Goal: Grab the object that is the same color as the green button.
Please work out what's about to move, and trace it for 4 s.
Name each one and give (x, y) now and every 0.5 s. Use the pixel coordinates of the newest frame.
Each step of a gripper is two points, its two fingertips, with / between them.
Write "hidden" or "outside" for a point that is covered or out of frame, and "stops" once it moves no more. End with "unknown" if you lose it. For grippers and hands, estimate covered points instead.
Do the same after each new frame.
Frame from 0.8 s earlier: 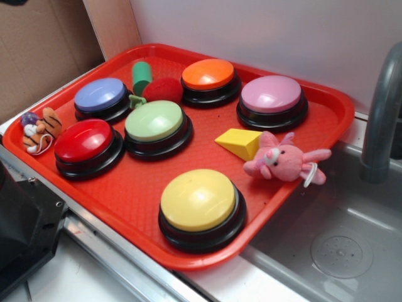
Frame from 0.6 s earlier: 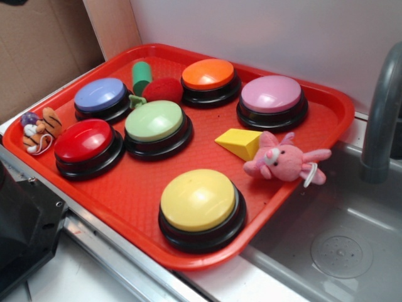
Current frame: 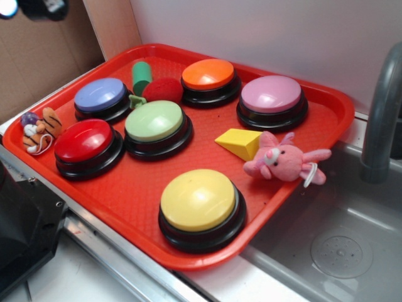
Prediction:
green cylinder block: (142, 79) (142, 79) (142, 79) (142, 79) (142, 79) (144, 79) (147, 79) (142, 44) (134, 35)
robot's right gripper: (18, 17)/(58, 18) (59, 37)/(104, 29) (87, 49)/(131, 39) (108, 56)/(147, 46) (125, 78)/(162, 69) (137, 84)/(173, 77) (141, 85)/(169, 79) (140, 53)/(170, 50) (143, 37)/(173, 37)

